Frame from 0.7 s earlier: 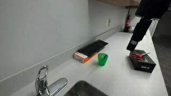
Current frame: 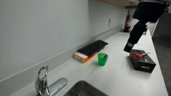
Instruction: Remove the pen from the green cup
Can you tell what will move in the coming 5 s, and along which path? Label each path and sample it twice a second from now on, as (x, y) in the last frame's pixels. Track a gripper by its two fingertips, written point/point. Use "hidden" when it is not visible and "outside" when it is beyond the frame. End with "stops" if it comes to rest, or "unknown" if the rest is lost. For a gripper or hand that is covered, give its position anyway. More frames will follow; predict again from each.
gray pen with purple cap: (103, 60) (103, 60) (103, 60) (103, 60) (103, 60) (103, 60) (102, 59) (104, 54) (104, 45) (101, 49) (99, 65)
gripper: (129, 45)/(127, 51) (123, 49)/(117, 55) (122, 51)/(115, 57) (121, 53)/(113, 58) (116, 53)/(106, 59) (110, 55)/(101, 59) (105, 56)/(102, 57) (106, 53)/(104, 54) (109, 38)/(107, 39) (104, 46)/(102, 47) (103, 64)/(101, 65)

